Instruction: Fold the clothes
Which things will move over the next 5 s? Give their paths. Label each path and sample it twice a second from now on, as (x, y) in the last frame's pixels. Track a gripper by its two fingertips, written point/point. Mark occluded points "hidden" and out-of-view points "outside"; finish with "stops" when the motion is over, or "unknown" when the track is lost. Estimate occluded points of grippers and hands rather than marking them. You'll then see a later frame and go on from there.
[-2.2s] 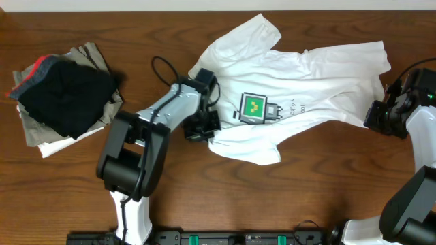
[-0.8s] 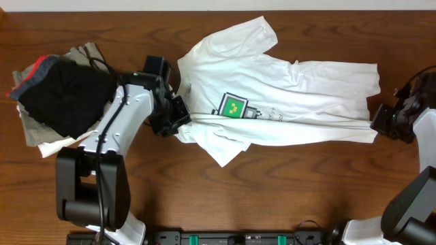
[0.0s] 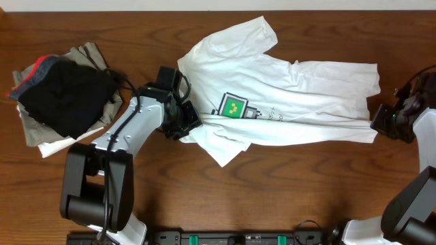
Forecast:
white T-shirt with robot print: (267, 96) (267, 96) (268, 95) (266, 99) (262, 138) (271, 118) (317, 63) (335, 80) stops
robot's left gripper: (189, 132)/(202, 125) (196, 127)/(197, 126) (195, 115)/(195, 114) (157, 99)/(158, 99) (134, 91)/(134, 91) (163, 41)/(163, 41) outside (168, 64)/(169, 63) (224, 75)/(237, 74) (262, 84)/(274, 84) (258, 91)/(267, 91)
robot's right gripper: (380, 127)/(380, 127) (380, 127)/(380, 127) (382, 122)/(382, 122) (426, 100)/(426, 100) outside (404, 58)/(404, 58) outside (419, 72)/(419, 72) (413, 88)/(413, 88) stops

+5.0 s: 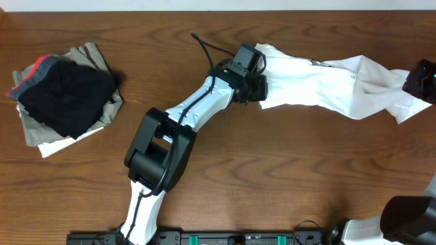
white T-shirt with robot print: (337, 83) (337, 83) (336, 83) (332, 85) (284, 92) (279, 109) (274, 126) (278, 39) (268, 40) (264, 94) (263, 103)
robot's left gripper: (258, 91)/(267, 91) (258, 88)/(269, 86) (263, 87)/(274, 85) (260, 90)/(261, 90) (196, 42)/(197, 42) (128, 79)/(129, 79) (169, 30)/(169, 30) outside (167, 68)/(168, 67) (179, 151)/(179, 151) (177, 141)/(178, 141)
robot's right gripper: (414, 87)/(414, 87) (414, 87)/(414, 87) (414, 87)/(414, 87) (414, 87)/(414, 87) (415, 84)/(415, 84) outside (428, 56)/(428, 56) (424, 4)/(424, 4) (415, 79)/(415, 79) (373, 149)/(373, 149) (373, 139)/(373, 139)

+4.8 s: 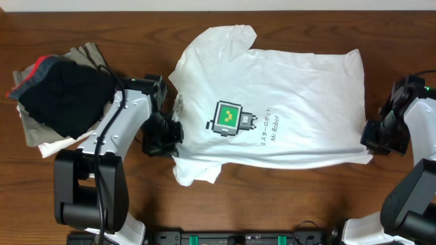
white T-shirt with robot print: (263, 106) (263, 97) (263, 90) (263, 91) (263, 91) (263, 91) (263, 91) (265, 90) (269, 89) stops
robot's left gripper: (177, 158)/(178, 158) (178, 106)/(178, 106) (176, 88)/(181, 87) (176, 107)/(187, 102) (176, 118)/(187, 113) (175, 119)/(187, 114) (179, 122)/(192, 117) (203, 114)/(203, 114) (213, 92)/(213, 92) (211, 100)/(212, 99) (209, 105)/(211, 105)
robot's right gripper: (371, 152)/(371, 152) (376, 119)/(376, 119) (370, 119)/(371, 119) (369, 118)/(373, 121) (364, 120)/(370, 122) (357, 130)/(362, 133) stops

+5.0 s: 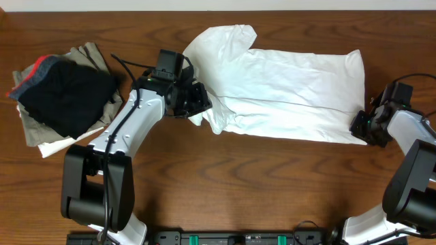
white T-shirt with robot print: (269, 90) (269, 91) (269, 91) (269, 91) (269, 91) (267, 91) (267, 91) (266, 91) (263, 91) (256, 93) (248, 95)
robot's left gripper: (209, 105)/(211, 105) (209, 110)/(211, 109) (212, 110)/(214, 110) (212, 111)/(214, 111) (213, 100)/(214, 100) (212, 68)/(220, 65) (191, 133)/(193, 132) (188, 127)/(198, 124) (190, 122)/(200, 118) (175, 126)/(176, 125) (147, 109)/(148, 109)

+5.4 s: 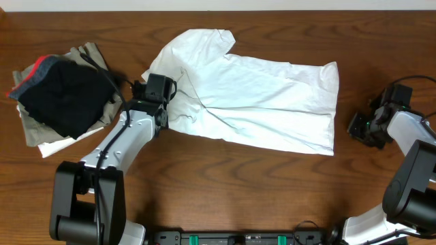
white T-shirt with robot print: (242, 96) (242, 96) (242, 96) (247, 98) (257, 103) (260, 103) (260, 103) (261, 104) (264, 106) stops
robot's left gripper: (142, 120)/(143, 119) (146, 122)/(147, 122) (146, 124)/(147, 124) (145, 131)/(146, 131) (156, 139)/(157, 139) (155, 146)/(157, 146) (144, 136)/(147, 136) (144, 142)/(153, 142) (145, 151)/(146, 151) (157, 116)/(158, 115) (176, 144)/(176, 144)
robot's right gripper: (351, 132)/(357, 136) (331, 118)/(339, 122) (326, 123)/(336, 127) (333, 125)/(333, 125) (356, 127)/(356, 127) (357, 127)/(357, 127) (357, 127)/(357, 127) (358, 128)/(358, 128) (365, 131)/(365, 131) (368, 133)/(368, 133) (368, 133)/(368, 133)

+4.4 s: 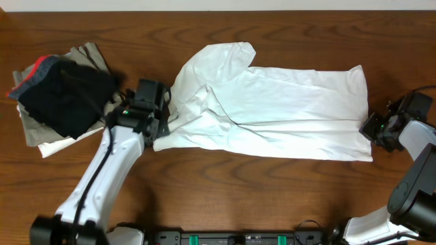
white T-shirt with robot print: (266, 108) (266, 108) (264, 111) (263, 113) (263, 114) stops
robot's left gripper: (151, 125)/(151, 124) (175, 134)/(176, 134) (171, 154)/(172, 154) (165, 157)/(165, 157) (164, 157)/(165, 157) (161, 154)/(161, 154) (166, 72)/(186, 69) (192, 37)/(213, 38) (196, 49)/(215, 53) (212, 58)/(213, 58) (202, 63)/(202, 63)
robot's right gripper: (368, 132)/(368, 132) (368, 133)/(368, 133) (368, 133)/(368, 133) (367, 134)/(367, 134) (367, 134)/(368, 135) (370, 134)/(374, 138) (389, 103)/(401, 112) (378, 109)/(390, 118) (377, 110)/(390, 119) (377, 111)/(389, 119) (384, 91)/(392, 94)

